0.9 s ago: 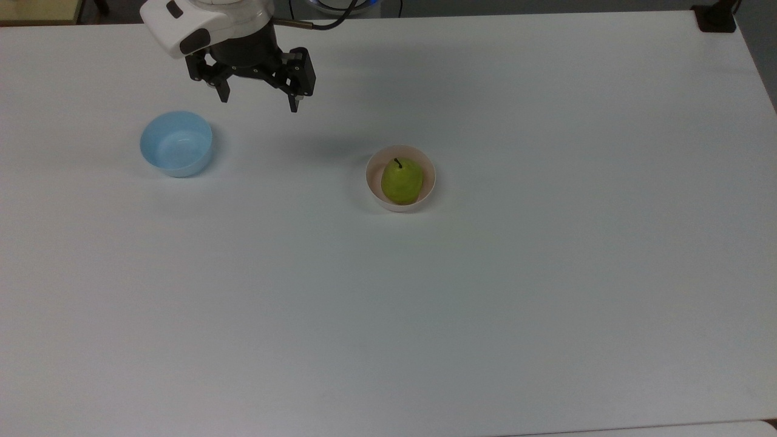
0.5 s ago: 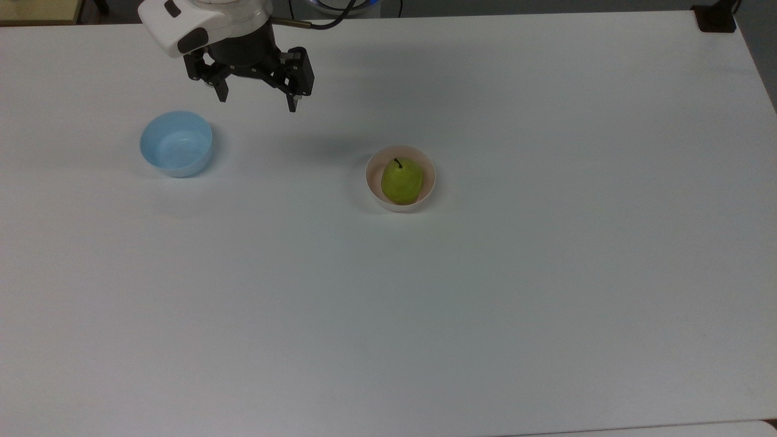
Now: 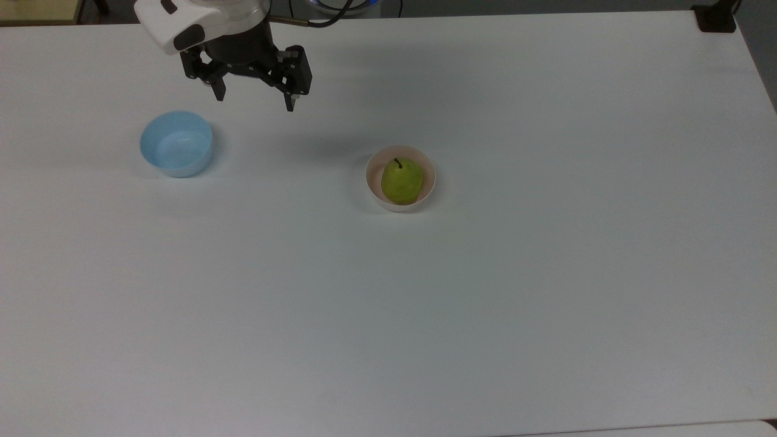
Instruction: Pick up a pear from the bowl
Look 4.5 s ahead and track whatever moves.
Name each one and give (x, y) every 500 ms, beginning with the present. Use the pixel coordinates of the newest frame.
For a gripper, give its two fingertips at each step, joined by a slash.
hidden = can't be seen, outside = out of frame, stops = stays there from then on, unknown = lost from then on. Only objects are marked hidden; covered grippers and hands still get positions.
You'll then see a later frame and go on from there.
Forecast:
green pear: (402, 181) (402, 181) (402, 181) (402, 181) (402, 181) (401, 179) (386, 161) (326, 147) (285, 166) (294, 192)
gripper: (224, 96)/(288, 106) (244, 99)/(309, 107) (339, 116)/(401, 114) (375, 156)/(429, 150) (380, 180)/(428, 174) (386, 183)/(420, 179) (383, 152)/(420, 148) (295, 142)/(336, 143) (262, 163)/(301, 164) (271, 189)/(309, 190)

